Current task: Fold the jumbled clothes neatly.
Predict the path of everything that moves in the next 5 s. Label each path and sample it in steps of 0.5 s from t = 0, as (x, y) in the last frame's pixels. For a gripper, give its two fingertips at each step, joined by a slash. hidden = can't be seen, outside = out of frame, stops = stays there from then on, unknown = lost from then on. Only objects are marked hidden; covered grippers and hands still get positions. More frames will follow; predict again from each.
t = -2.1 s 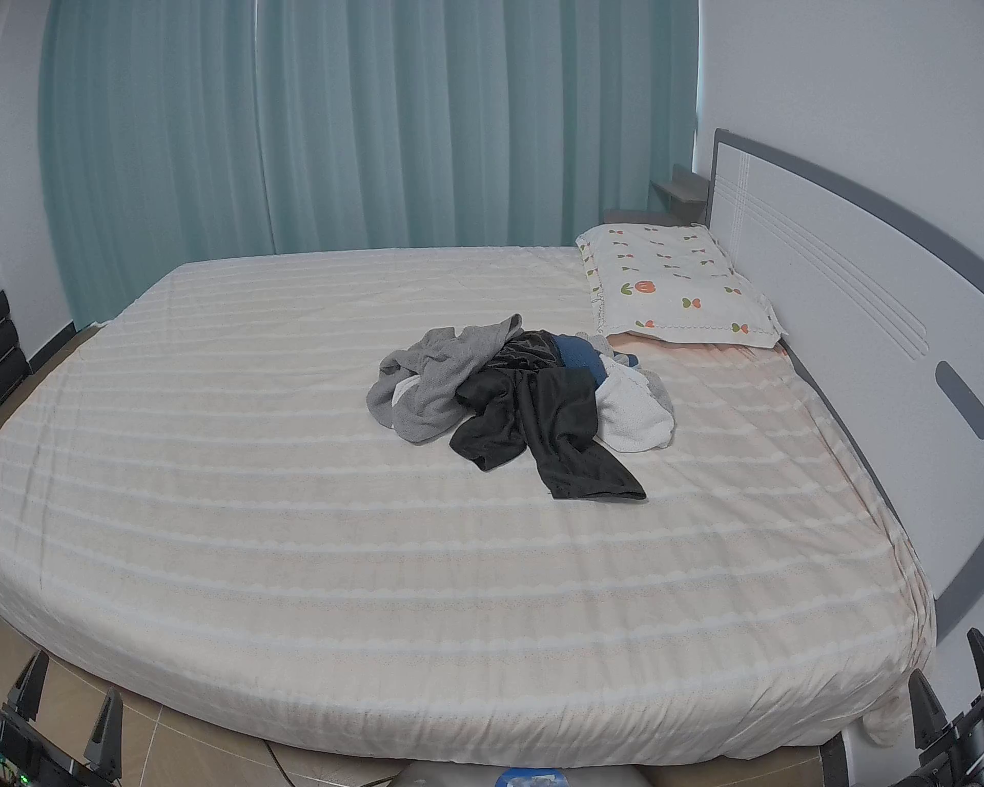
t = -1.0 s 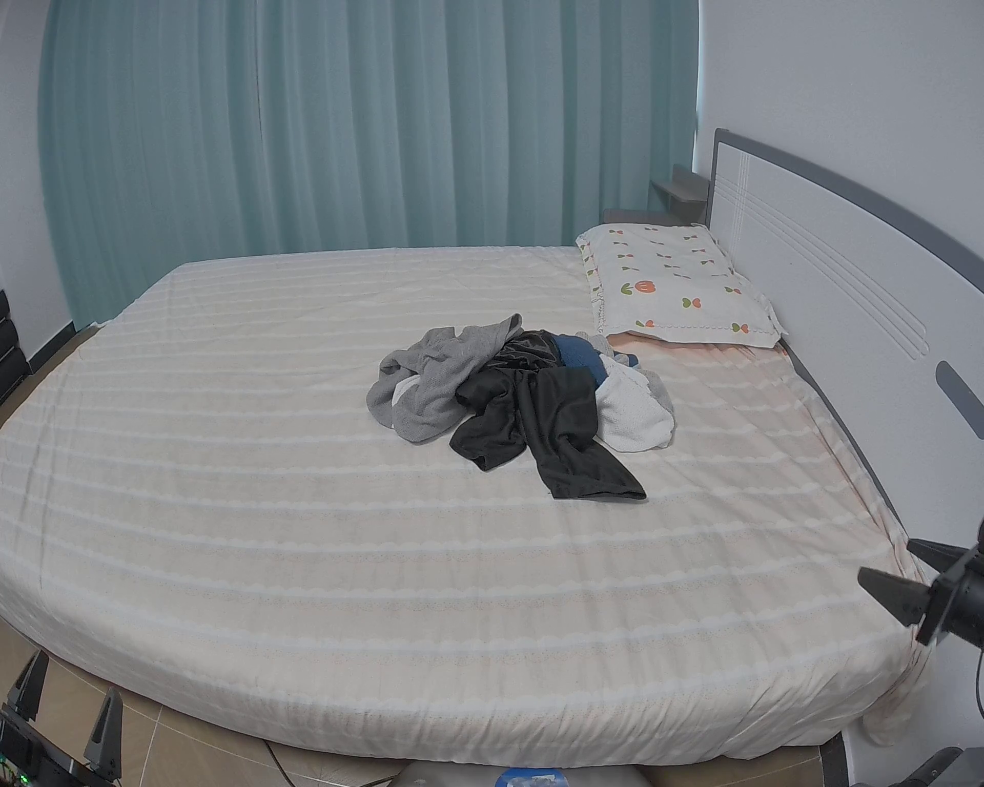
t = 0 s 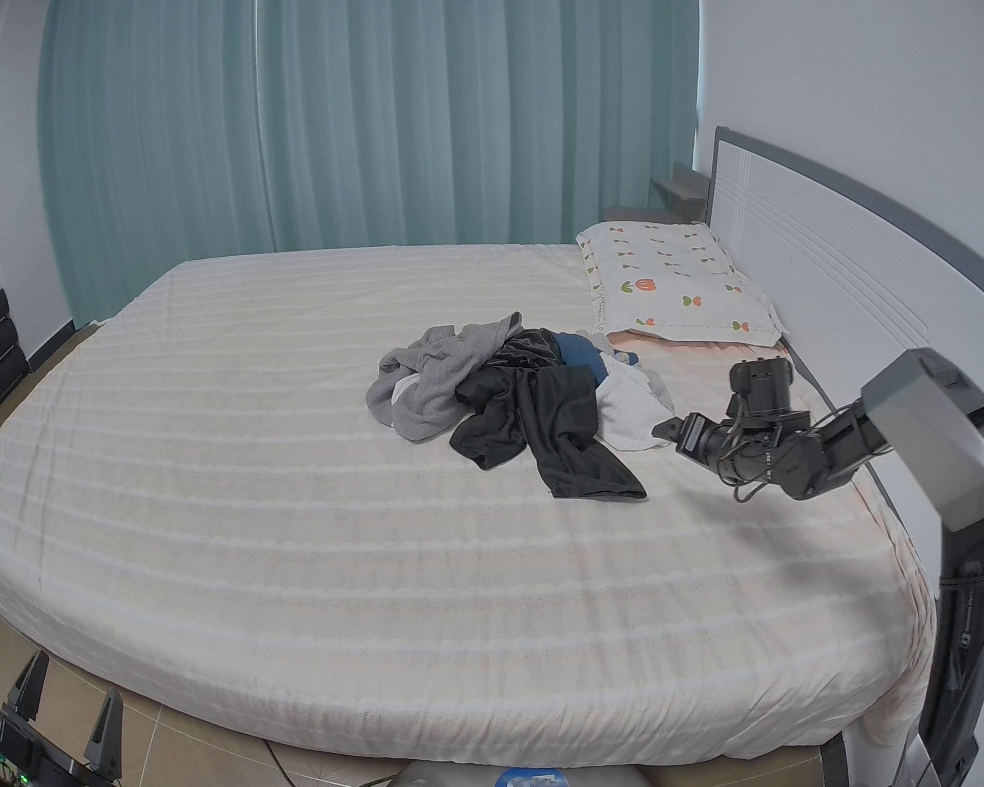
black T-shirt: (543, 426) (543, 426) (543, 426) (543, 426) (546, 433) (573, 448) (605, 451) (604, 440) (602, 440) (606, 432) (617, 417)
robot's left gripper: (47, 654)/(115, 691) (47, 654)/(115, 691) (47, 654)/(115, 691) (47, 654)/(115, 691) (47, 654)/(115, 691) (47, 654)/(116, 692) (15, 573)/(73, 614) (158, 536)/(229, 569) (362, 540)/(446, 550) (481, 515)/(562, 506) (461, 487)/(529, 467)
robot's right gripper: (650, 430)/(700, 459) (593, 469)/(641, 498) (585, 447)/(626, 475) (611, 475)/(614, 478) (623, 493)/(626, 496) (662, 371)/(665, 375) (697, 280)/(700, 284) (690, 279)/(693, 283) (684, 278)/(687, 283) (677, 269)/(680, 274) (699, 226)/(701, 232)

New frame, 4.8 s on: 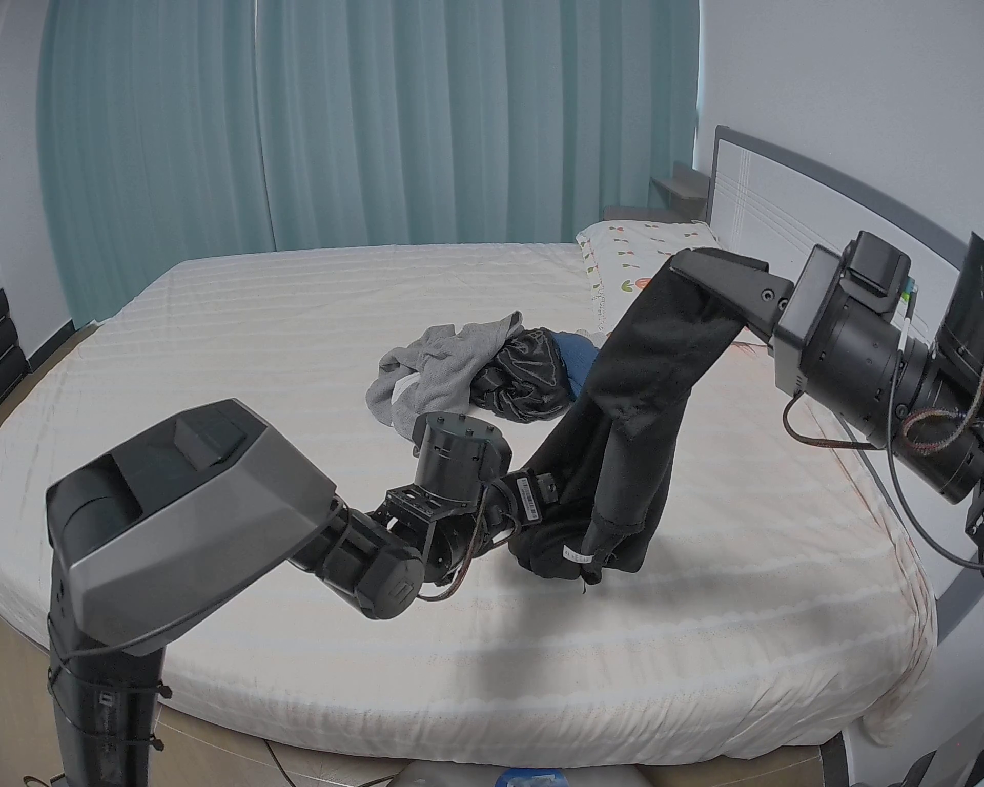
black T-shirt: (613, 421) (623, 413) (625, 424) (606, 454) (581, 443) (548, 495) (536, 526) (532, 528) (545, 525) (554, 524) (559, 522)
robot's left gripper: (475, 490)/(548, 471) (443, 493)/(506, 473) (467, 502)/(472, 501) (441, 473)/(446, 471) (394, 372)/(400, 368) (402, 436)/(407, 431) (403, 504)/(408, 499) (384, 494)/(388, 489) (377, 484)/(381, 479) (373, 474)/(377, 469) (363, 462)/(366, 456)
robot's right gripper: (690, 240)/(692, 246) (715, 208)/(716, 213) (725, 227)/(727, 232) (703, 291)/(705, 295) (721, 161)/(723, 166) (682, 367)/(684, 370) (667, 437)/(670, 440) (664, 440)/(667, 444) (664, 431)/(667, 434) (668, 423)/(670, 427) (676, 409)/(678, 412)

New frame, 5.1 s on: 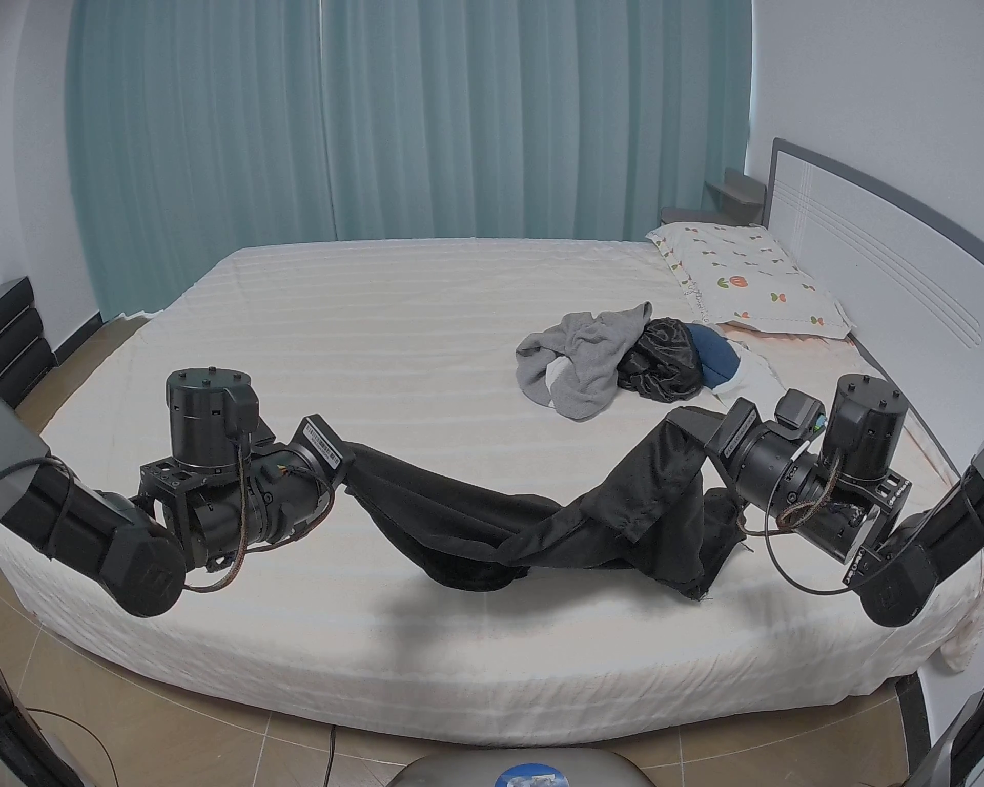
black T-shirt: (560, 521) (559, 525) (557, 529) (561, 528) (584, 506) (564, 456) (571, 458) (555, 504) (543, 552) (536, 581) (534, 588)
robot's left gripper: (360, 458)/(363, 453) (343, 445)/(346, 440) (334, 440)/(337, 435) (342, 479)/(346, 474) (327, 459)/(331, 454) (319, 338)/(323, 330) (358, 364)/(362, 358) (370, 398)/(374, 393) (387, 441)/(391, 436) (379, 484)/(420, 432) (349, 514)/(394, 467)
robot's right gripper: (678, 404)/(681, 408) (685, 396)/(688, 400) (695, 381)/(697, 385) (722, 397)/(724, 401) (805, 329)/(805, 334) (837, 136)/(837, 142) (710, 177)/(712, 182) (663, 241)/(666, 244) (638, 321)/(641, 324) (611, 364)/(646, 393) (630, 397)/(671, 432)

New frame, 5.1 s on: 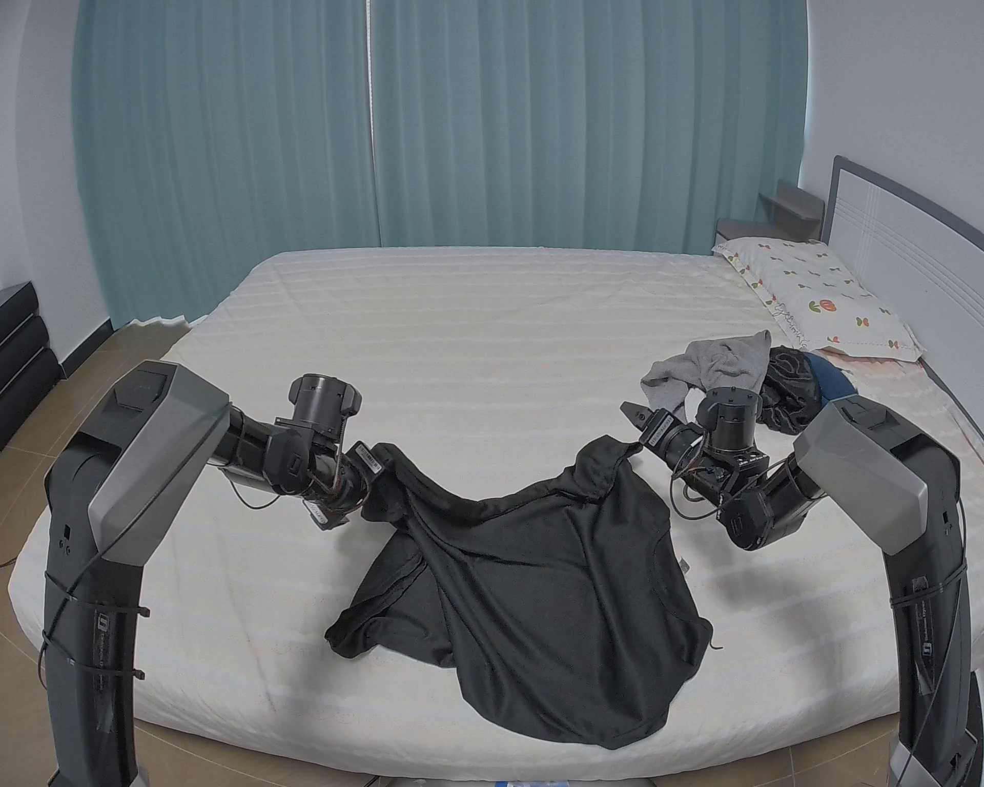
black T-shirt: (534, 589) (530, 584) (527, 573) (525, 561) (524, 559) (524, 560) (524, 561) (524, 560) (524, 557) (526, 529) (526, 520)
robot's left gripper: (341, 520)/(389, 474) (320, 484)/(369, 437) (325, 484)/(372, 438) (326, 475)/(369, 429) (331, 480)/(374, 435) (332, 493)/(376, 445) (314, 496)/(362, 445) (307, 535)/(358, 481) (318, 581)/(363, 524) (311, 599)/(359, 548) (334, 594)/(384, 552)
robot's right gripper: (631, 402)/(672, 437) (627, 445)/(667, 476) (635, 467)/(642, 472) (668, 417)/(670, 419) (670, 404)/(688, 419) (673, 413)/(710, 447) (690, 425)/(724, 464) (699, 454)/(732, 496) (693, 519)/(729, 560) (687, 551)/(725, 590) (685, 554)/(723, 592)

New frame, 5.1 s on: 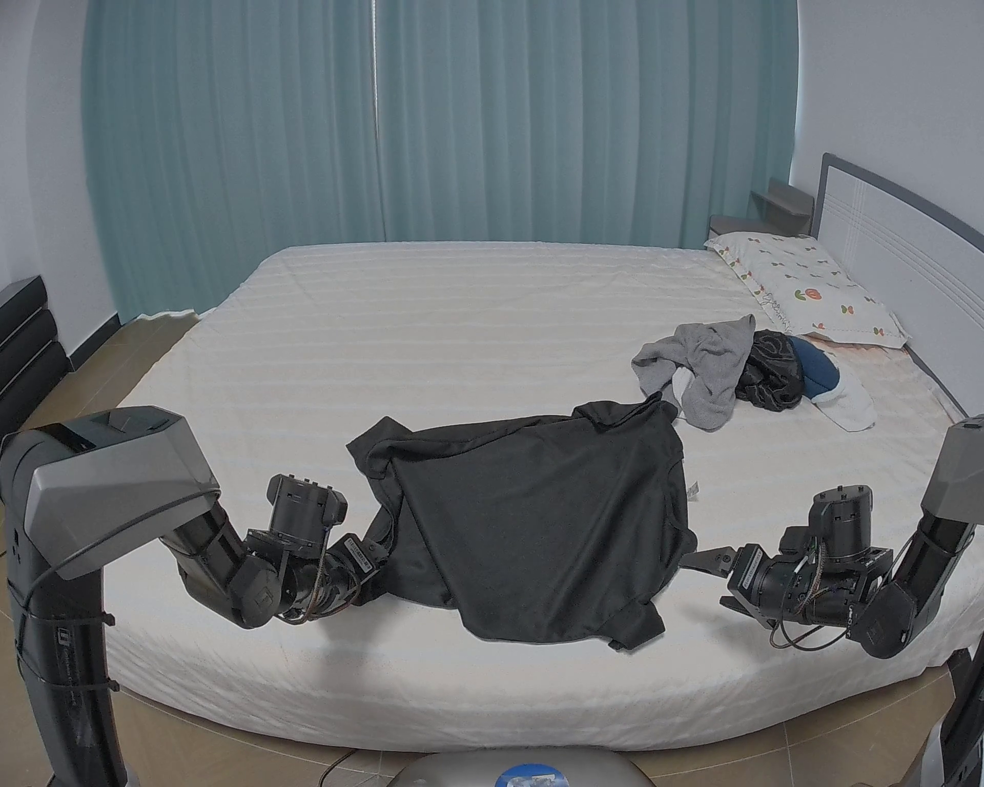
black T-shirt: (526, 520) (524, 520) (517, 520) (519, 512) (521, 504) (520, 495) (515, 495) (514, 495) (514, 495) (521, 509) (530, 533)
robot's left gripper: (341, 589)/(380, 559) (322, 574)/(325, 571) (289, 556)/(291, 554) (280, 545)/(282, 542) (266, 537)/(268, 534) (251, 534)/(253, 531) (253, 541)/(256, 538) (260, 543)/(262, 540) (260, 545)/(262, 542) (265, 563)/(268, 560) (273, 620)/(277, 619)
robot's right gripper: (685, 554)/(724, 593) (671, 558)/(711, 594) (667, 530)/(701, 564) (705, 505)/(707, 507) (721, 439)/(723, 442) (697, 414)/(714, 436) (663, 470)/(700, 508) (625, 530)/(667, 565) (649, 557)/(651, 559) (716, 574)/(718, 576) (752, 615)/(754, 616)

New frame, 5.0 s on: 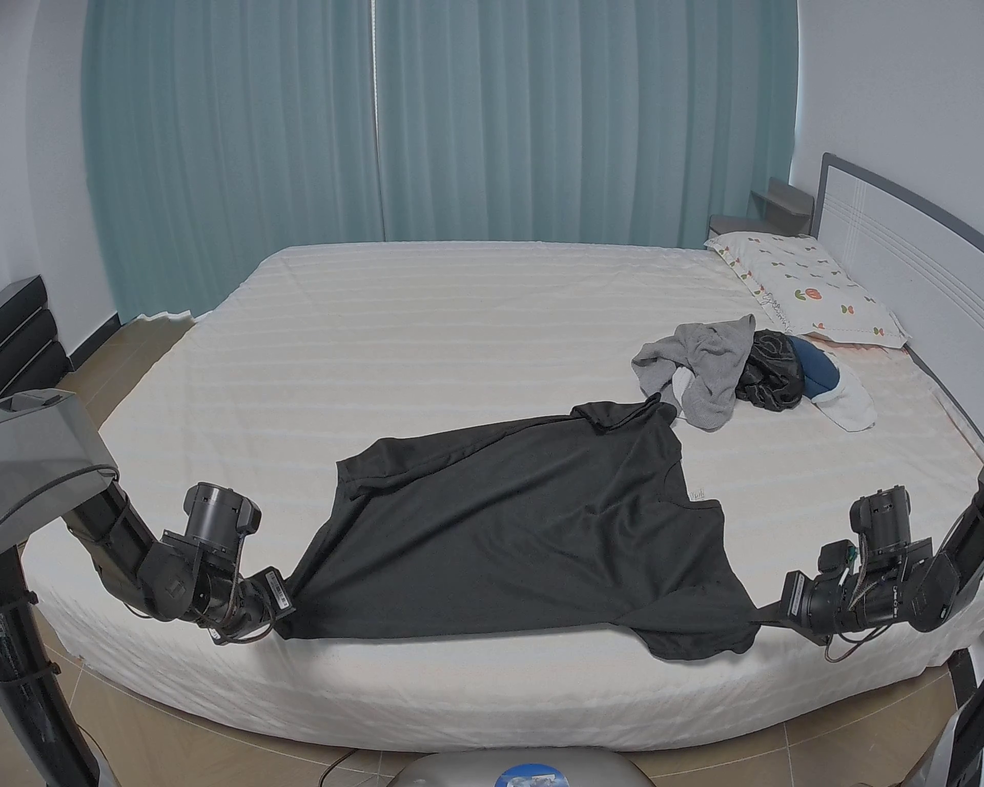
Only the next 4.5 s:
black T-shirt: (530, 533) (532, 546) (531, 550) (529, 552) (532, 550) (549, 538) (550, 542) (547, 559) (529, 565) (518, 582)
robot's left gripper: (273, 620)/(277, 619) (277, 647)/(281, 646) (253, 647)/(318, 623) (257, 623)/(320, 594) (264, 617)/(323, 582) (265, 612)/(323, 575) (269, 606)/(324, 564) (274, 602)/(327, 558) (282, 596)/(335, 549) (282, 582)/(334, 533)
robot's right gripper: (752, 615)/(754, 616) (754, 647)/(757, 648) (725, 620)/(771, 638) (726, 579)/(771, 602) (699, 542)/(740, 581) (694, 548)/(735, 586) (691, 552)/(733, 590) (690, 552)/(731, 590) (686, 555)/(729, 593) (683, 559)/(726, 596)

